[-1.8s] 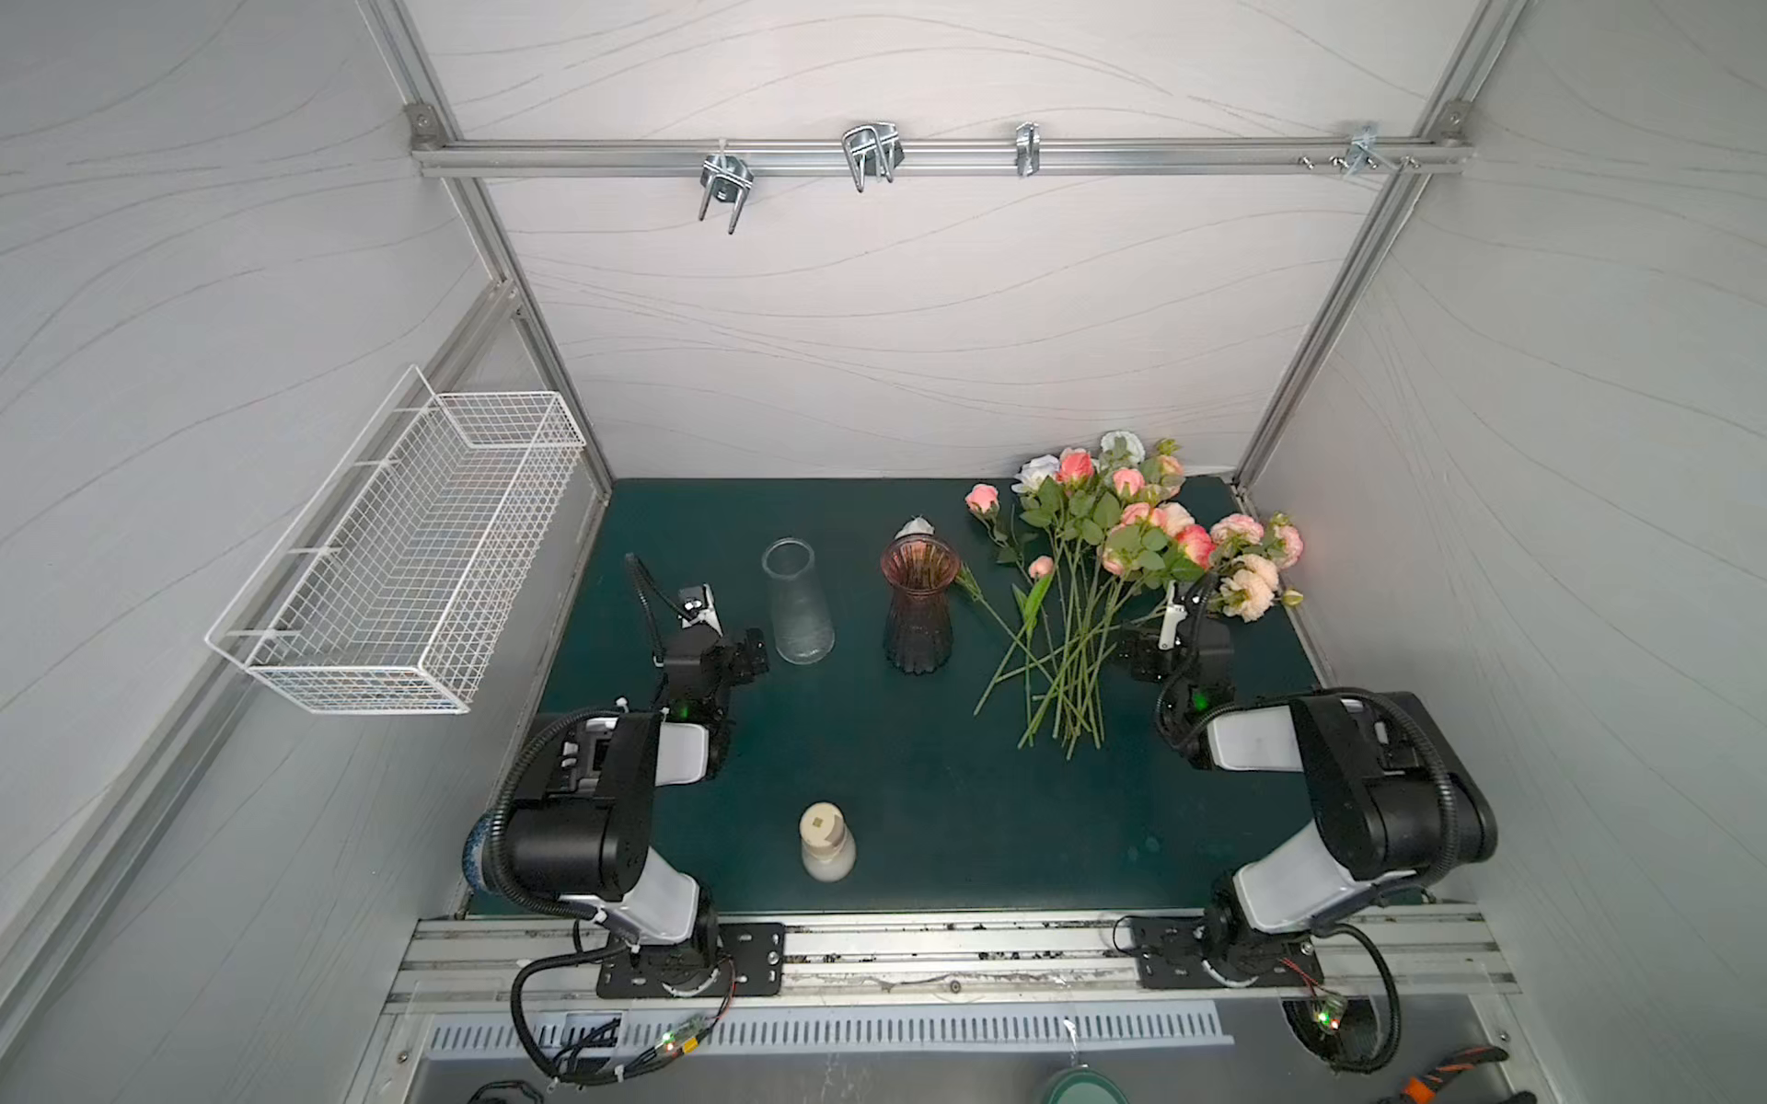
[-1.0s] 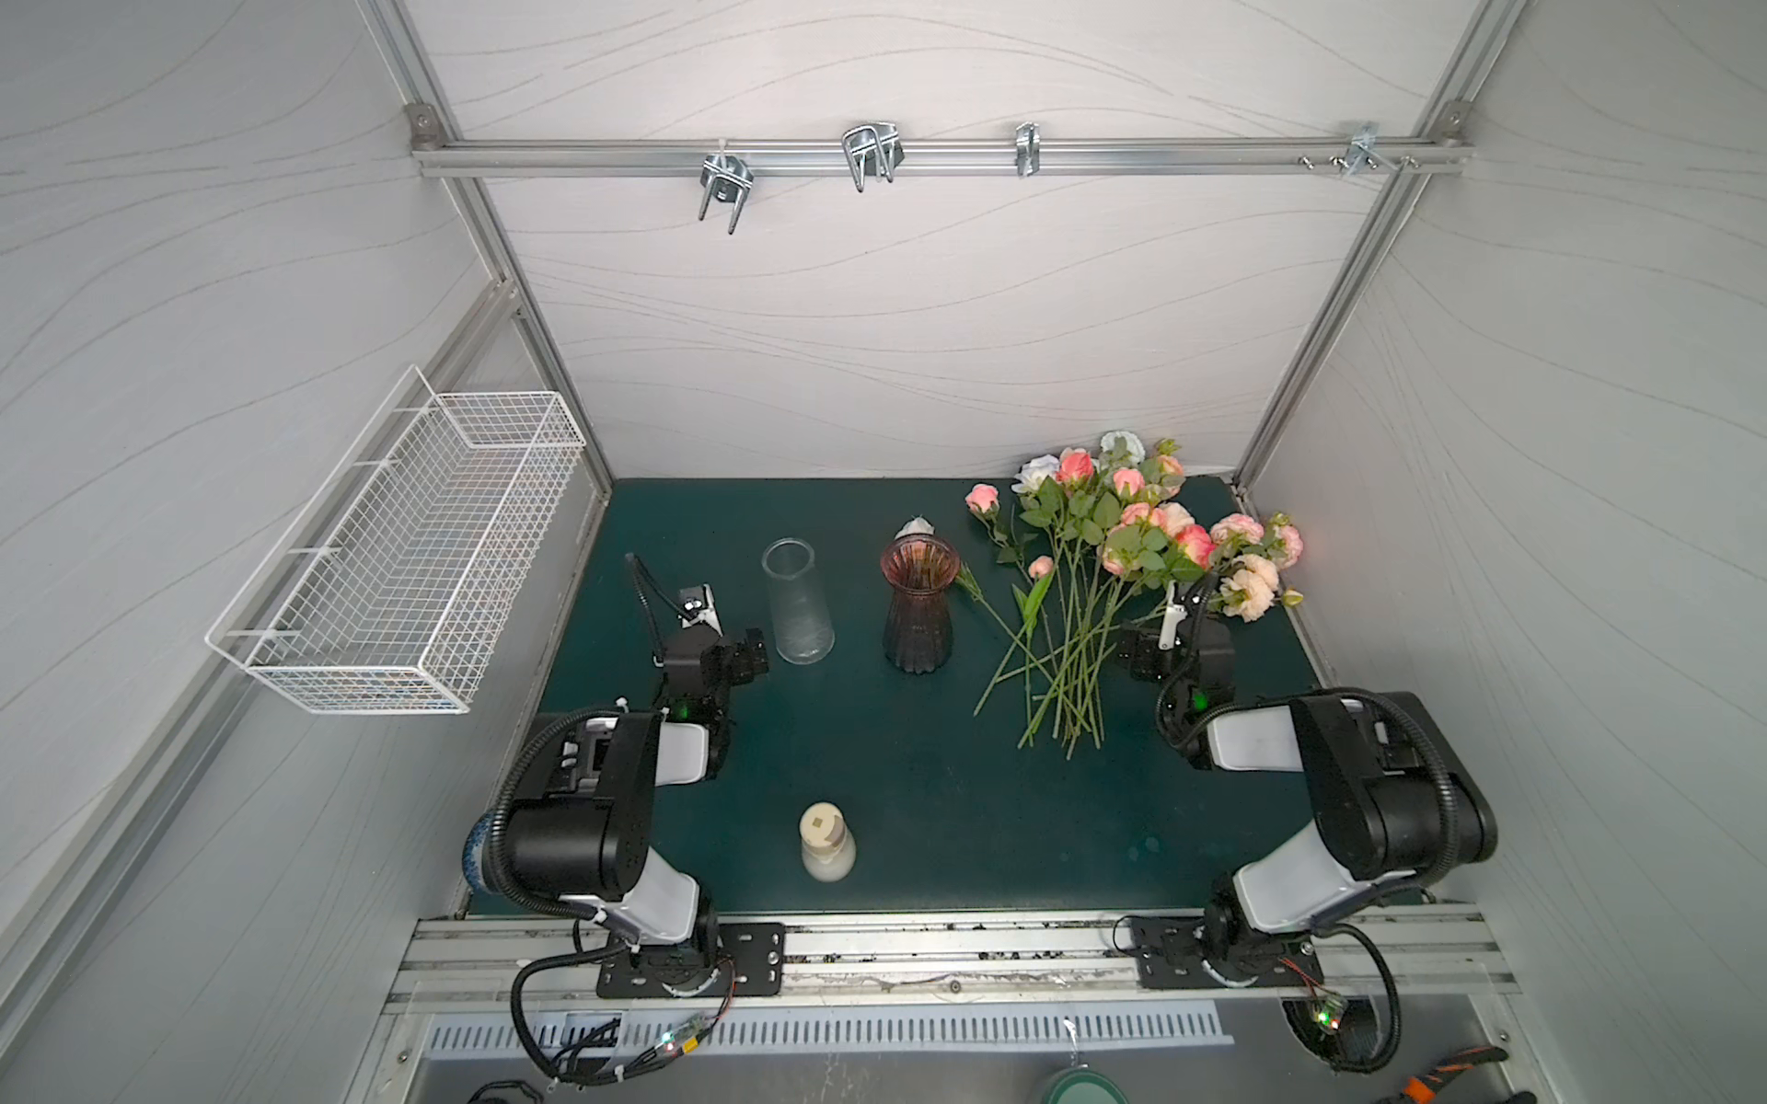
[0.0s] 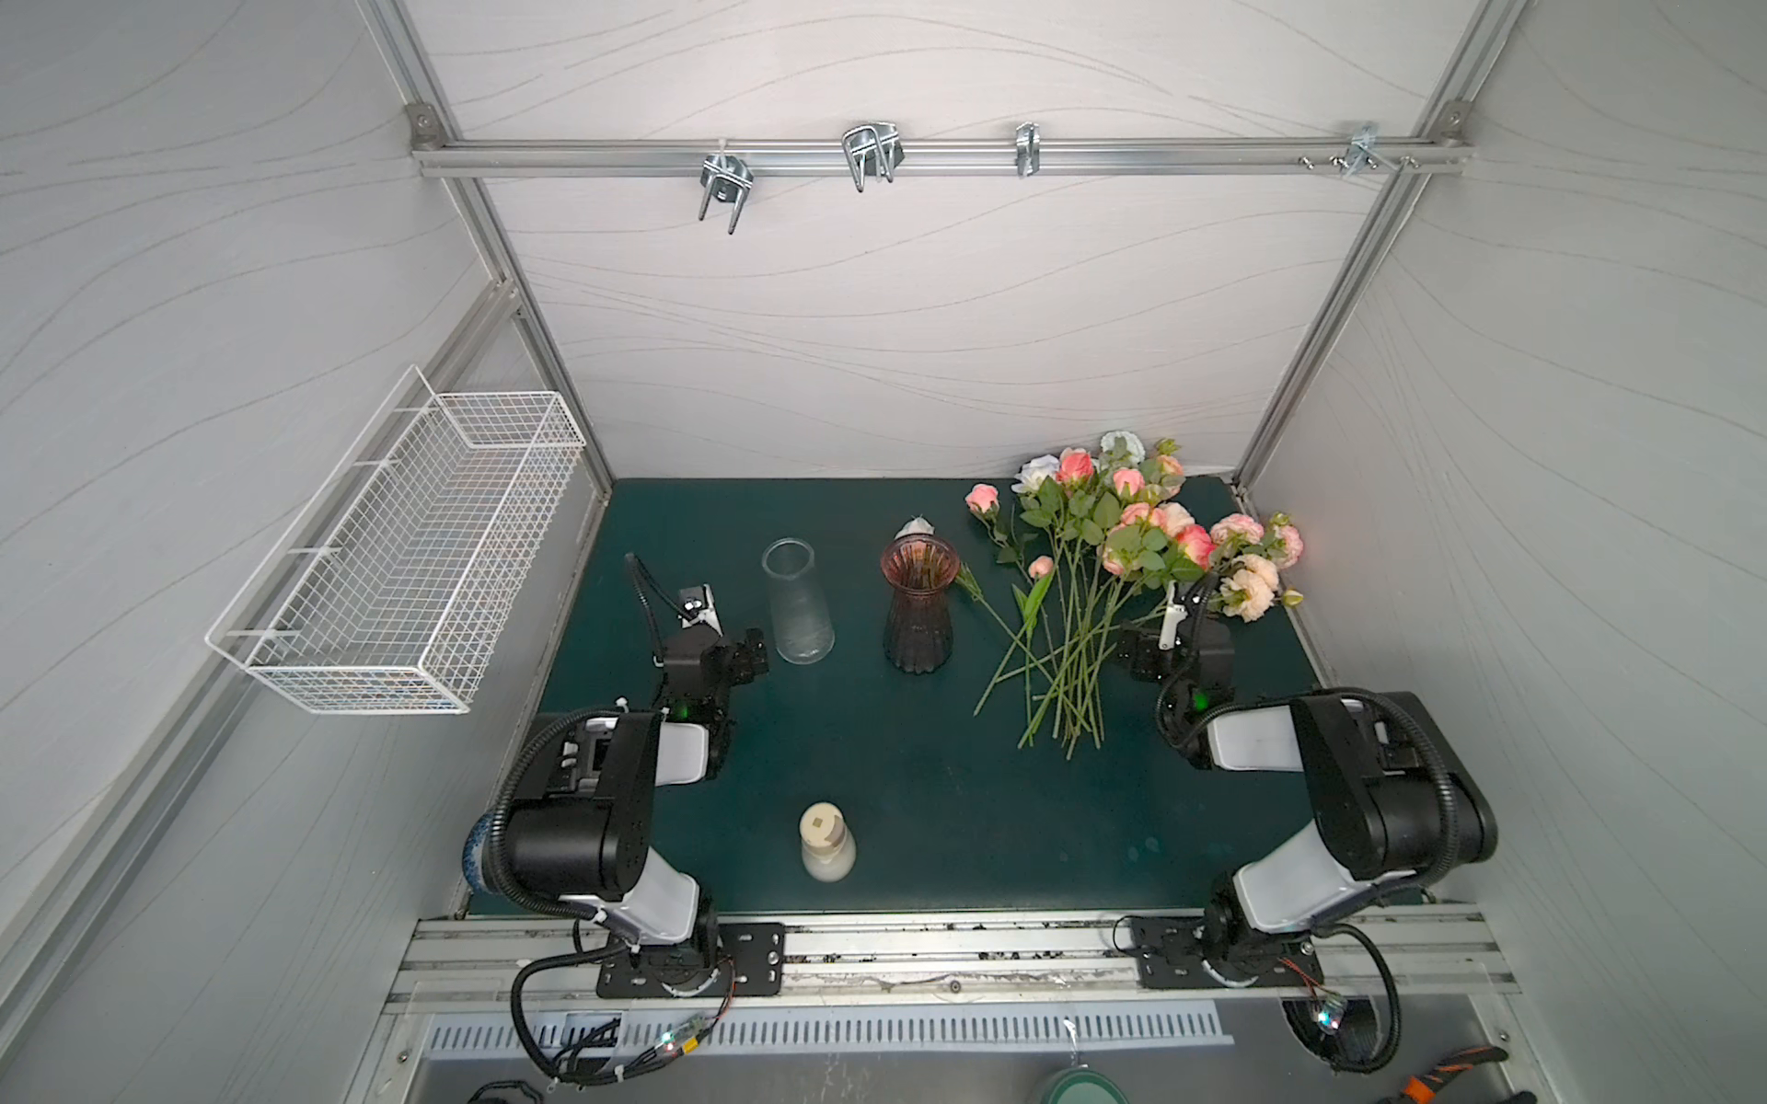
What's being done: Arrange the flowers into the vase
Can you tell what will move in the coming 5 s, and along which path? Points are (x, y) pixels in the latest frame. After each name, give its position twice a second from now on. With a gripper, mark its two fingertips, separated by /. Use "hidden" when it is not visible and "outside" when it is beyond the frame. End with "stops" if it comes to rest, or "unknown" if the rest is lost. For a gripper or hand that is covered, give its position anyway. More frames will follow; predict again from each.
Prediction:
dark red glass vase: (919, 604) (919, 604) (919, 604) (919, 604) (919, 604) (919, 604) (919, 604) (919, 645) (933, 696) stops
left gripper: (756, 632)/(765, 657) (723, 574)/(740, 604) (704, 553)/(728, 577) (685, 533)/(715, 549) (845, 569)/(859, 596) (906, 546)/(908, 585) (919, 536)/(916, 575) (906, 574)/(905, 613) (904, 616)/(907, 652) (922, 610)/(925, 647) (919, 588)/(922, 628)
right gripper: (1118, 654)/(1129, 627) (1121, 651)/(1132, 624) (1114, 625)/(1128, 596) (1107, 599)/(1124, 569) (1035, 627)/(1044, 596) (1041, 632)/(1049, 602) (1051, 635)/(1060, 604) stops

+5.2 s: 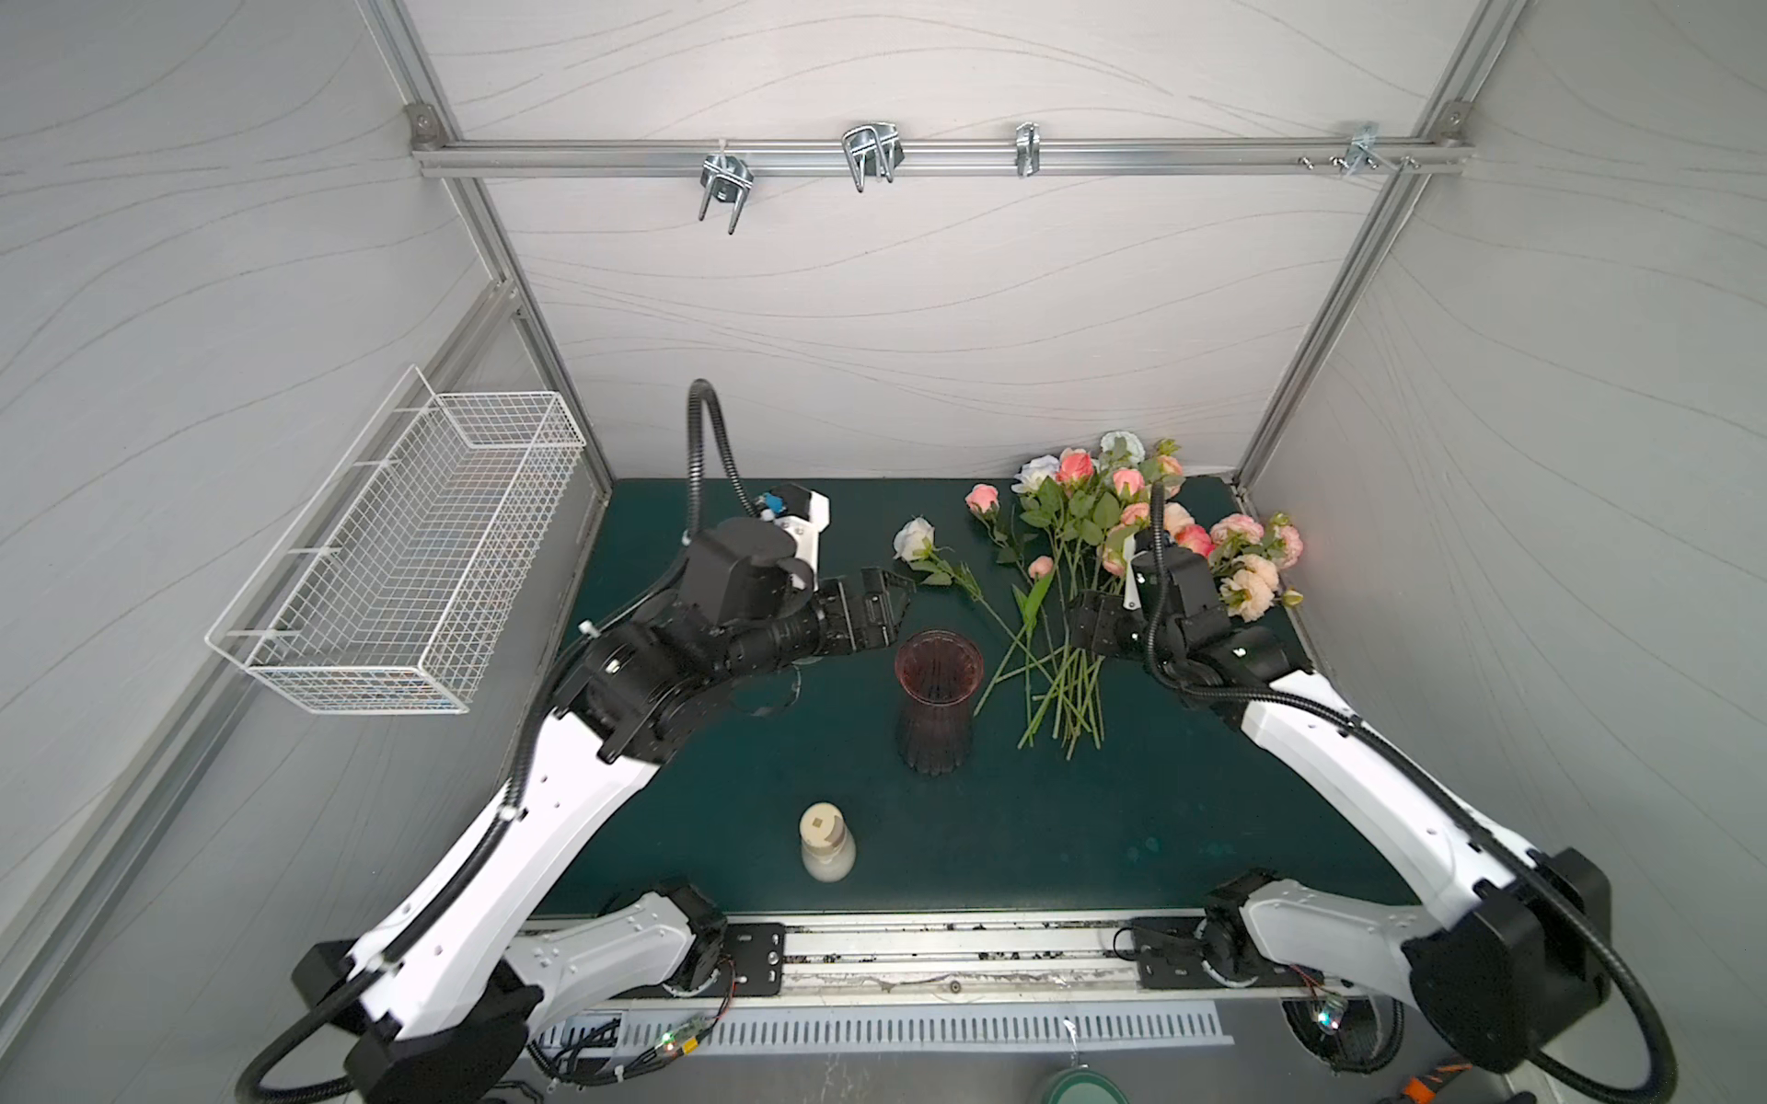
white rose: (964, 585) (964, 585) (964, 585) (964, 585) (991, 527) (1057, 406) (908, 436) (908, 543) (908, 571) stops
left gripper: (906, 571)/(908, 613) (845, 640)/(845, 682) (839, 646)/(839, 687) (836, 651)/(839, 693) (831, 654)/(834, 693) (809, 654)/(812, 693) (803, 660)/(806, 698) (814, 662)/(817, 700) (822, 665)/(822, 703) stops
right gripper: (1066, 624)/(1074, 593) (1019, 599)/(1027, 571) (961, 604)/(975, 580) (966, 599)/(977, 588) (999, 560)/(1008, 549) (1044, 475)/(1055, 464) (914, 502)/(922, 494) (929, 568)/(961, 542) (1046, 589)/(1065, 559) (1099, 610)/(1115, 582) (1121, 610)/(1138, 588)

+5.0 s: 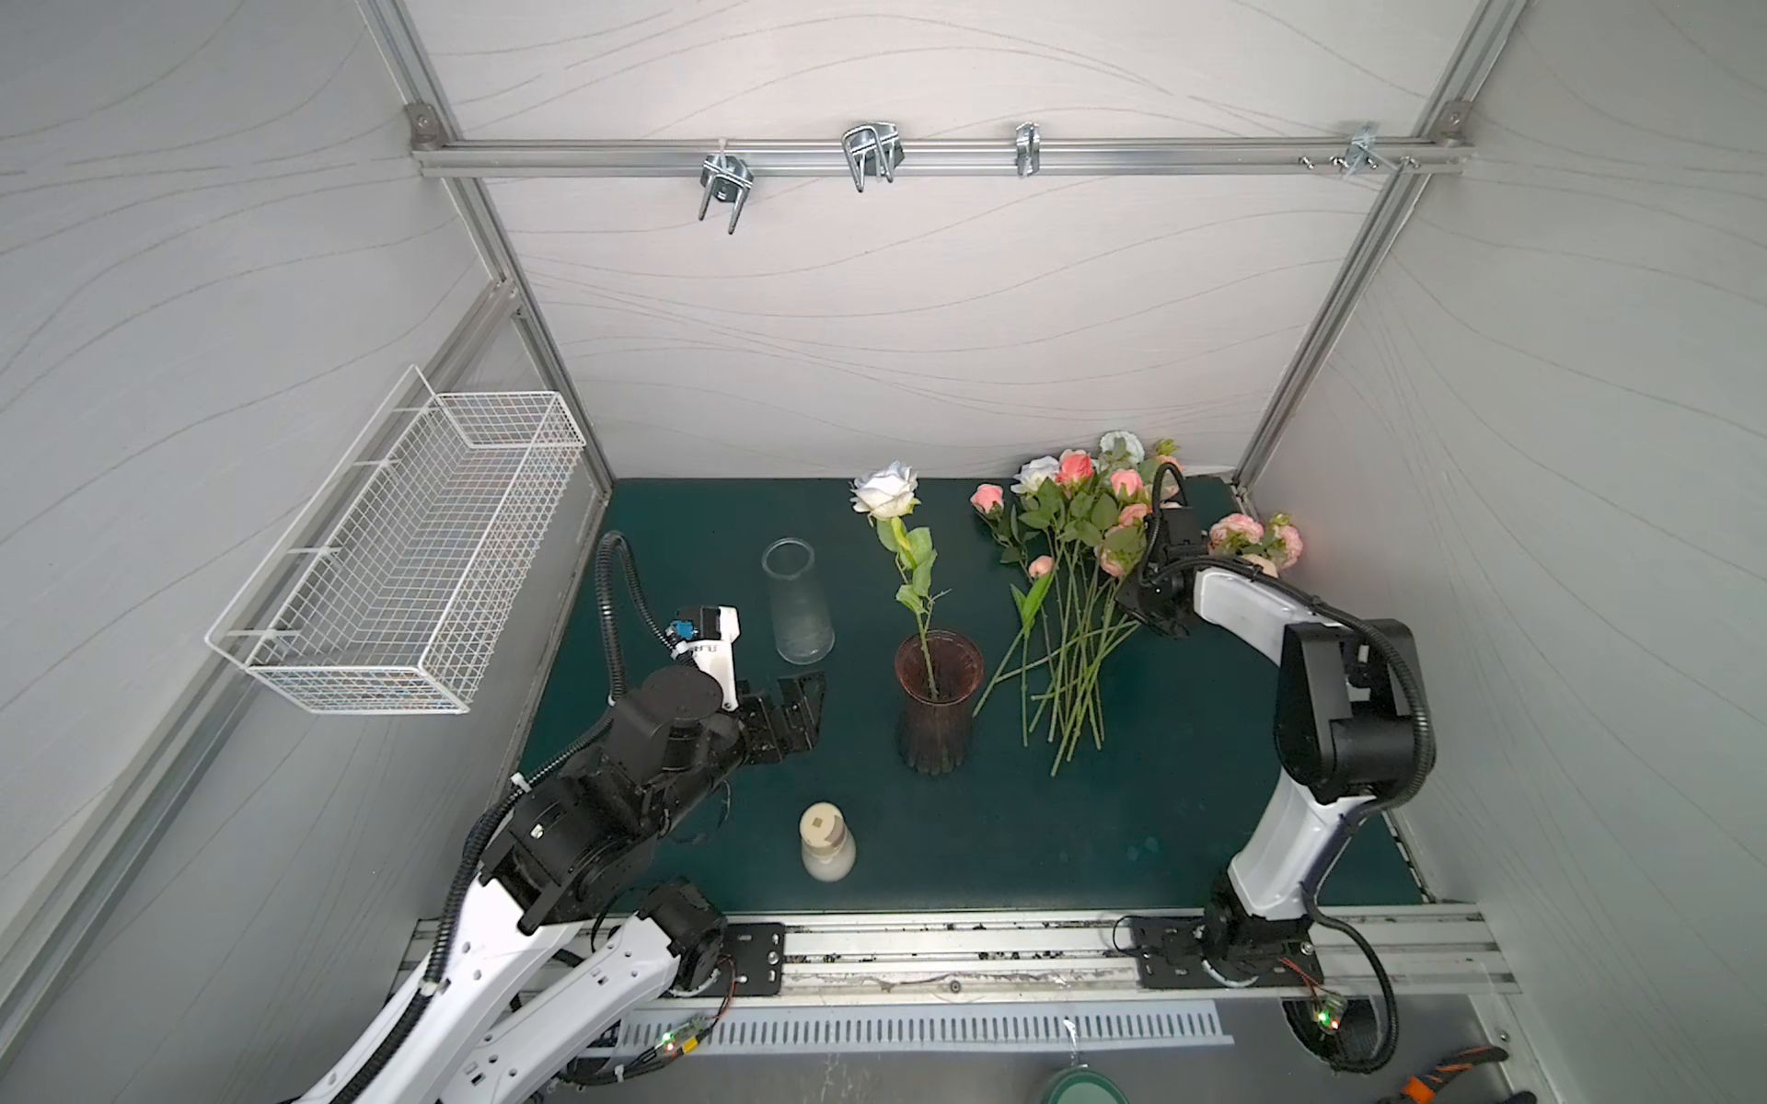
coral pink rose: (1138, 604) (1138, 604) (1149, 586) (1176, 542) (1113, 438) (994, 403) (925, 500) (1008, 544) (1035, 565) stops
right gripper: (1121, 610)/(1138, 588) (1121, 610)/(1135, 593) (1133, 597)/(1142, 586) (1151, 571)/(1161, 560) (1088, 482)/(1099, 471) (972, 455)/(983, 444) (928, 566)/(936, 555) (939, 593)/(986, 569) (993, 636)/(1039, 607) (1046, 671)/(1083, 645) (1079, 691)/(1098, 671)

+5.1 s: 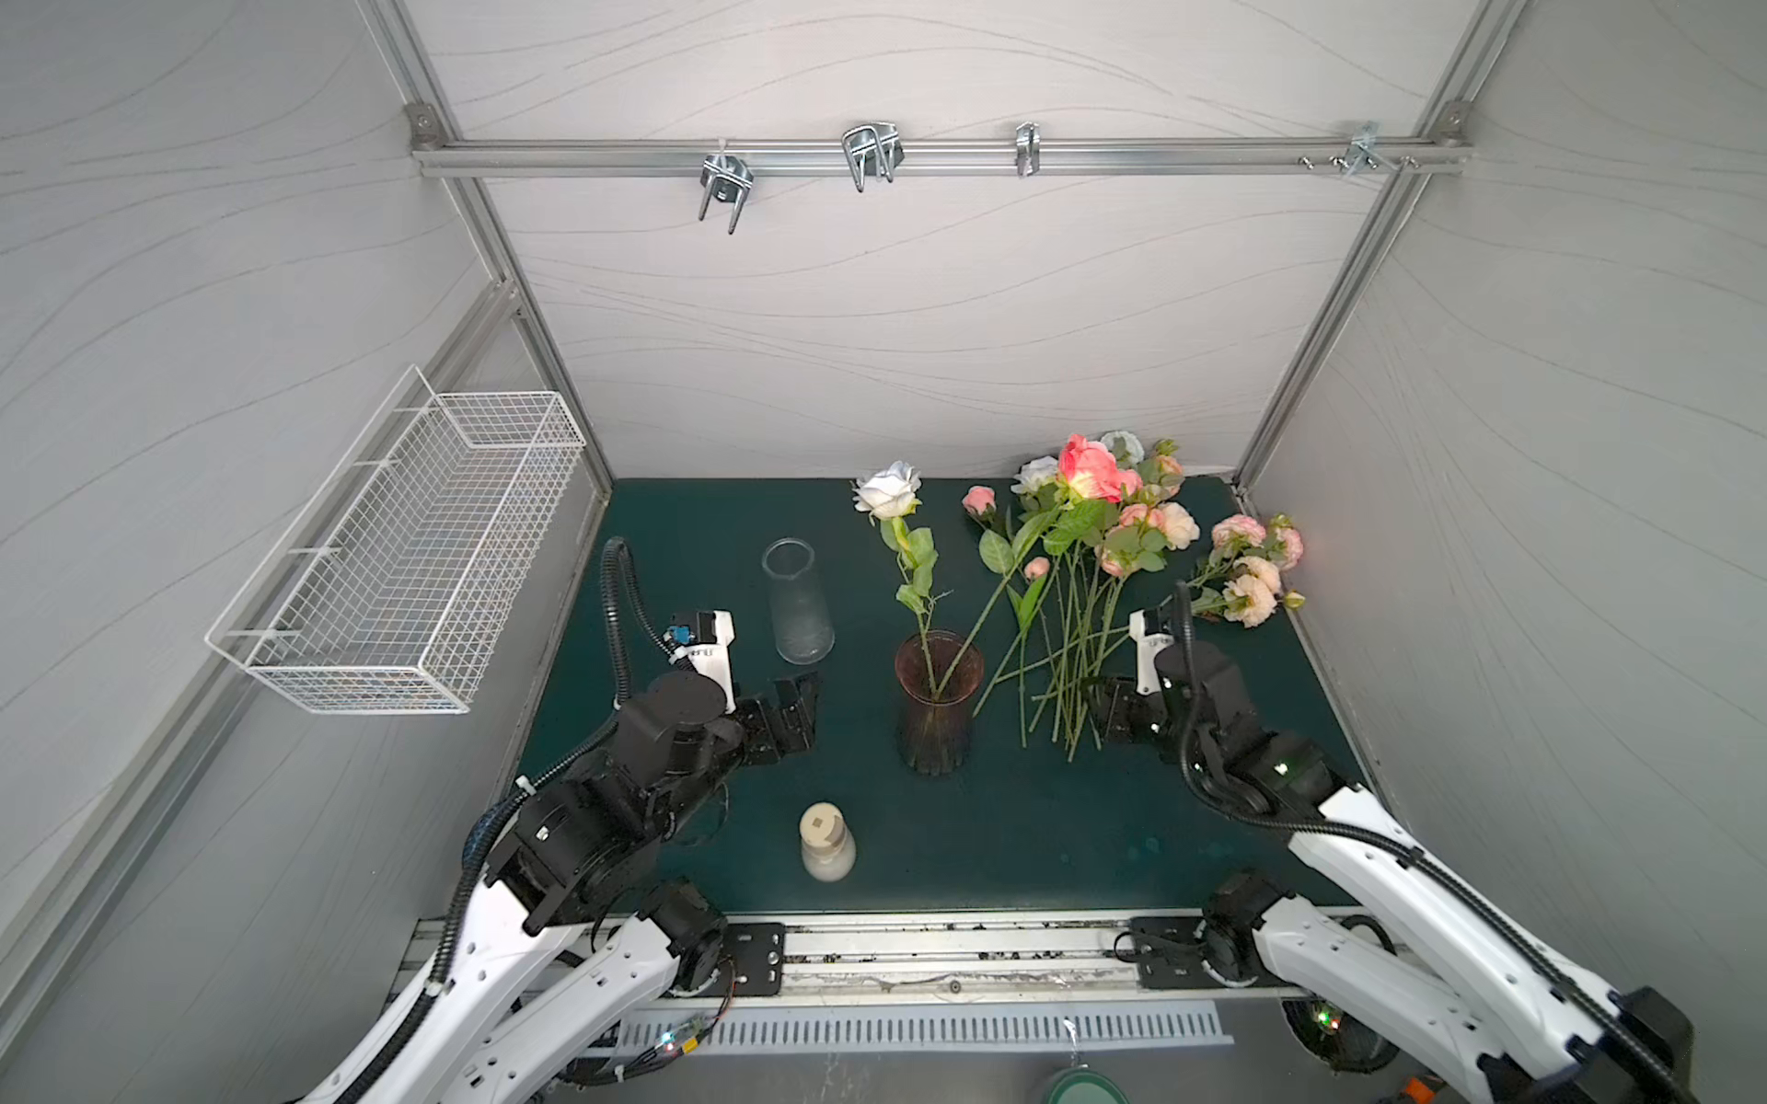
salmon pink rose: (1071, 560) (1071, 560) (1071, 560) (1093, 549) (1148, 522) (1204, 494) (1174, 461) (1018, 420) (913, 420) (885, 482) (856, 544)
right gripper: (1085, 696)/(1102, 676) (1067, 655)/(1086, 636) (1049, 615)/(1070, 596) (1059, 588)/(1080, 570) (1112, 582)/(1128, 566) (1164, 575)/(1177, 562) (1145, 557)/(1156, 546) (1018, 521)/(1029, 510) (954, 523)/(971, 509) (987, 580)/(1019, 559) (1019, 638)/(1066, 610)

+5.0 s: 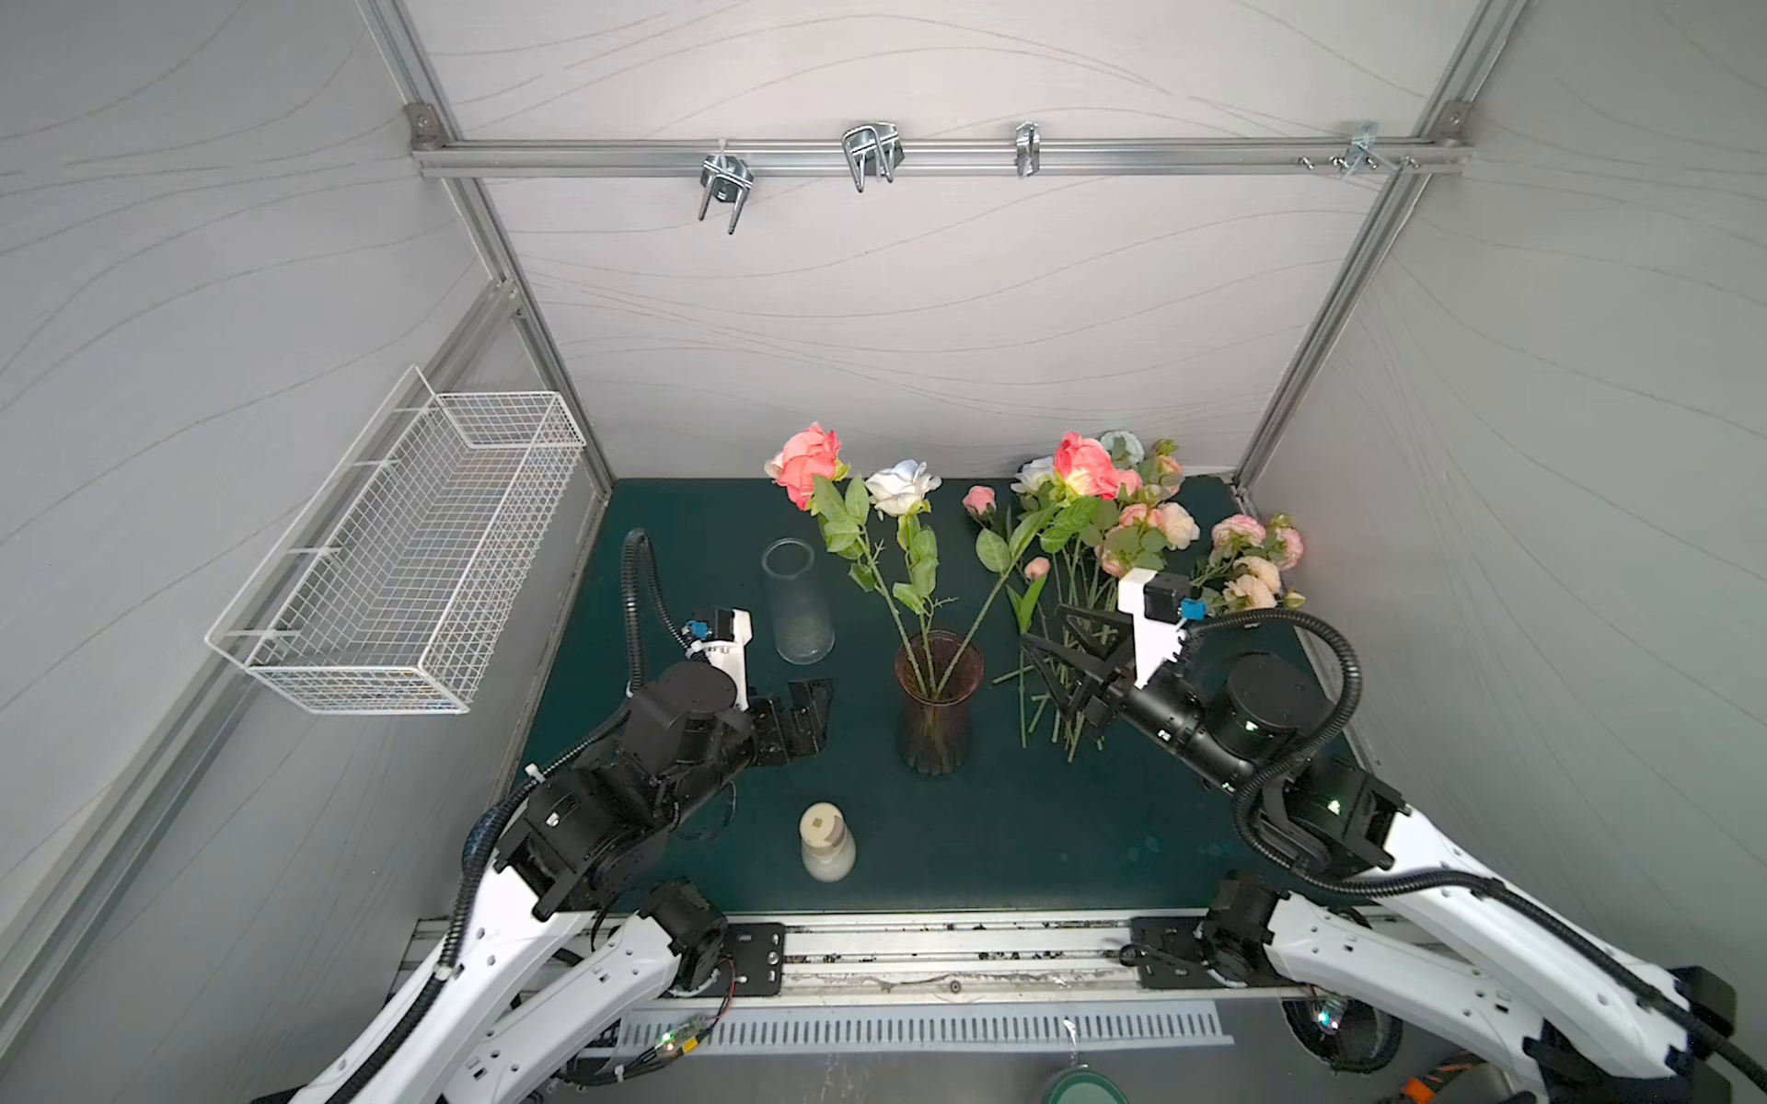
pale pink tulip: (1022, 627) (1022, 627) (1022, 627) (1026, 625) (1089, 601) (1108, 560) (1079, 542) (994, 564) (909, 586) (898, 569) (927, 607)
left gripper: (831, 682)/(828, 720) (846, 685)/(843, 724) (831, 687)/(828, 726) (825, 693)/(822, 732) (821, 695)/(818, 734) (837, 680)/(841, 704) (856, 658)/(864, 671) (870, 634)/(876, 645) (884, 609)/(889, 618) (899, 571)/(905, 580) (912, 584)/(927, 598)
right gripper: (1019, 638)/(1066, 610) (1035, 659)/(1069, 640) (1002, 640)/(1019, 615) (1010, 634)/(1021, 621) (1084, 628)/(1095, 616) (1097, 597)/(1108, 586) (1079, 591)/(1094, 573) (1037, 634)/(1061, 597) (994, 676)/(1028, 622) (1059, 669)/(1099, 615) (1082, 657)/(1107, 617)

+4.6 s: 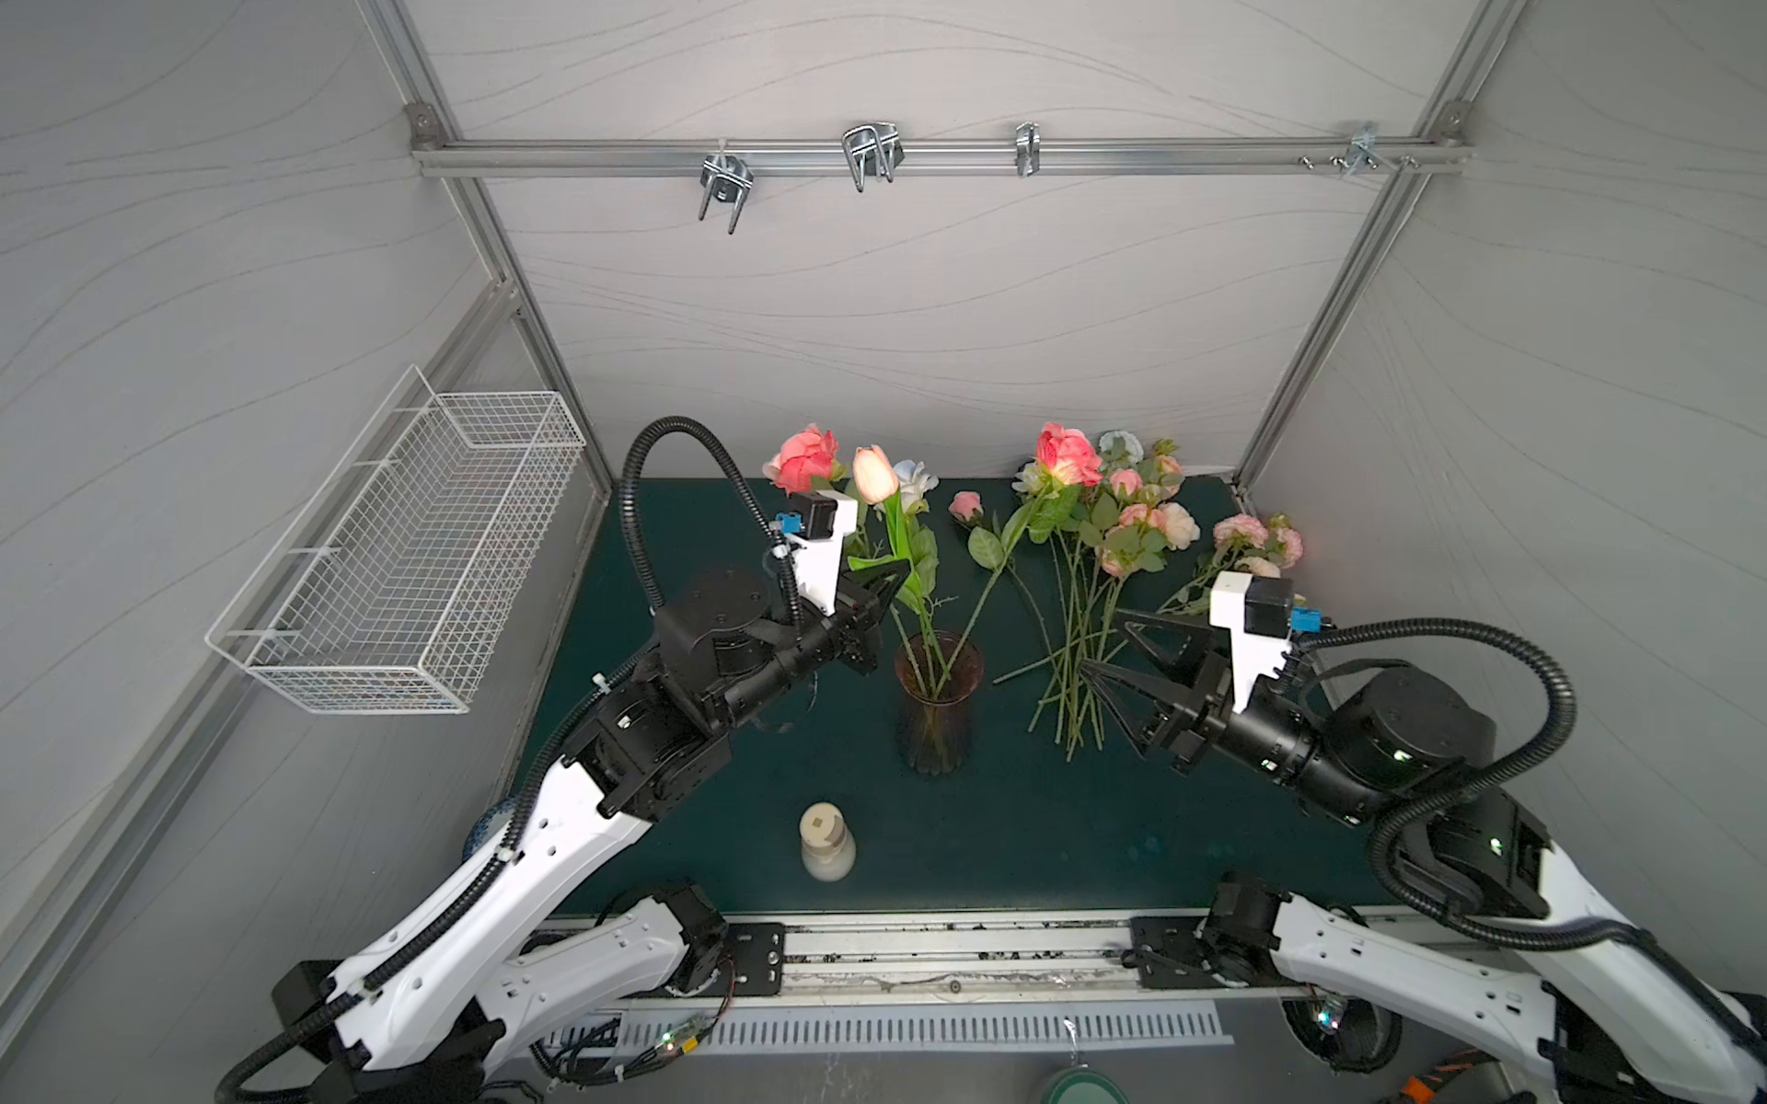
pale pink tulip: (900, 563) (934, 618) (950, 639) stops
pink multi-bloom flower stem: (1113, 566) (1113, 566) (1113, 566) (1113, 566) (1113, 566) (1160, 545) (1198, 518) (1227, 491) (1184, 492) (1033, 535) (922, 541)
left gripper: (903, 563)/(908, 571) (915, 589)/(932, 605) (832, 587)/(883, 620) (747, 643)/(813, 667) (727, 687)/(792, 698) (730, 683)/(797, 696) (733, 677)/(799, 693) (736, 671)/(800, 689) (768, 665)/(827, 690) (845, 657)/(894, 696) (922, 671)/(950, 698)
right gripper: (1077, 665)/(1118, 613) (1083, 655)/(1104, 619) (1093, 633)/(1110, 603) (1097, 606)/(1116, 581) (1100, 592)/(1113, 578) (1139, 576)/(1150, 565) (1166, 564)/(1177, 552) (1186, 553)/(1197, 542) (1147, 566)/(1158, 556) (1019, 615)/(1030, 607) (925, 640)/(936, 629)

